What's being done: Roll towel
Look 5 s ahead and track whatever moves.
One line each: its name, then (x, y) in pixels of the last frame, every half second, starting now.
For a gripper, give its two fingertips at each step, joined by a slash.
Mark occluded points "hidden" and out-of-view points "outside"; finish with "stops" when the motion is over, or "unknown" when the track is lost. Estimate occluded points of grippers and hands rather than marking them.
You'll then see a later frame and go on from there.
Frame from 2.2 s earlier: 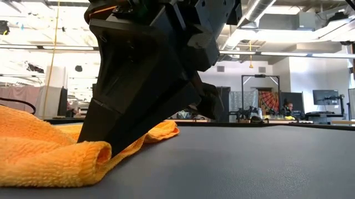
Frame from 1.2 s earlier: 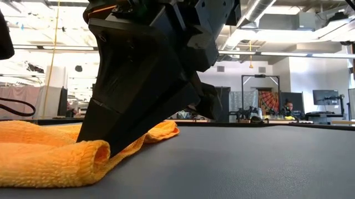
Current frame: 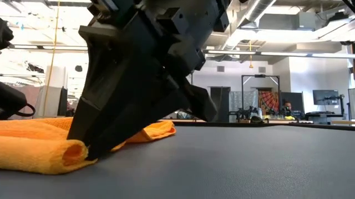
orange towel: (59, 144) (59, 143) (60, 142) (59, 142) (58, 142) (55, 143) (52, 146) (56, 144) stops
right gripper: (70, 150)/(89, 159) (29, 120)/(71, 121) (8, 123)/(56, 118) (20, 143)/(56, 137) (34, 160)/(56, 151) (22, 152)/(40, 148) (4, 135)/(24, 140) (21, 151)/(46, 153) (27, 151)/(51, 153) stops

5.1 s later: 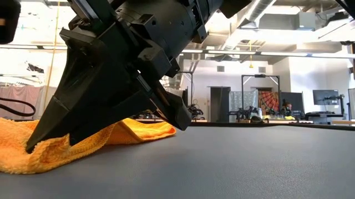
orange towel: (57, 143) (56, 143) (56, 144) (57, 142) (59, 138) (58, 136) (57, 137) (57, 139) (57, 140) (55, 144) (55, 144)
right gripper: (28, 151)/(52, 153) (26, 151)/(50, 153) (24, 151)/(48, 153) (26, 149)/(51, 151) (35, 118)/(61, 125) (24, 83)/(40, 97) (0, 120)/(4, 122) (0, 153)/(15, 148) (0, 144)/(23, 150) (0, 155)/(2, 159) (0, 155)/(2, 159)

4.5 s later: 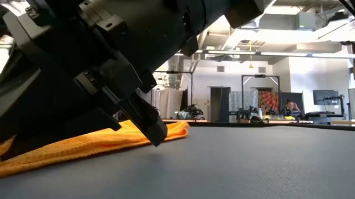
right gripper: (0, 155)/(2, 159) (0, 155)/(2, 159) (0, 155)/(2, 159) (0, 155)/(2, 159) (0, 155)/(2, 159) (0, 151)/(0, 161) (4, 113)/(30, 138) (3, 88)/(22, 97) (0, 112)/(3, 109) (2, 154)/(10, 149) (8, 156)/(24, 158)

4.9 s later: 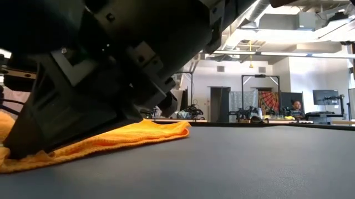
orange towel: (58, 142) (62, 146) (67, 151) (72, 156) (64, 154) (64, 137) (63, 138) (62, 138) (61, 137) (58, 137) (56, 137)
right gripper: (8, 155)/(23, 156) (10, 161)/(26, 165) (12, 167)/(29, 174) (14, 172)/(32, 182) (78, 160)/(101, 163) (78, 143)/(94, 145) (66, 143)/(83, 146) (64, 142)/(82, 145) (56, 130)/(71, 133) (34, 101)/(44, 104) (13, 73)/(16, 75)

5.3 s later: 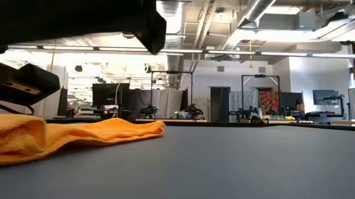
orange towel: (54, 137) (54, 138) (54, 139) (55, 140) (57, 141) (59, 141) (60, 142) (60, 142) (61, 140) (64, 135) (65, 133)
right gripper: (0, 55)/(0, 58) (0, 99)/(2, 92) (0, 142)/(4, 125) (0, 174)/(9, 152) (0, 159)/(27, 150) (0, 152)/(40, 151) (1, 154)/(44, 152) (4, 152)/(46, 151) (5, 142)/(53, 148) (0, 106)/(68, 136) (0, 89)/(34, 103)

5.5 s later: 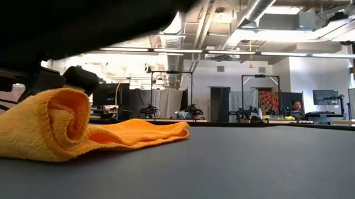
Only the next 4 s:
orange towel: (67, 132) (65, 136) (65, 141) (74, 150) (80, 157) (92, 140) (74, 134) (66, 141) (63, 149)
right gripper: (0, 72)/(0, 71) (0, 129)/(12, 115) (0, 172)/(22, 151) (0, 161)/(23, 156) (0, 158)/(25, 163) (81, 125)/(117, 128) (69, 115)/(110, 118) (38, 130)/(85, 130) (9, 148)/(63, 147)

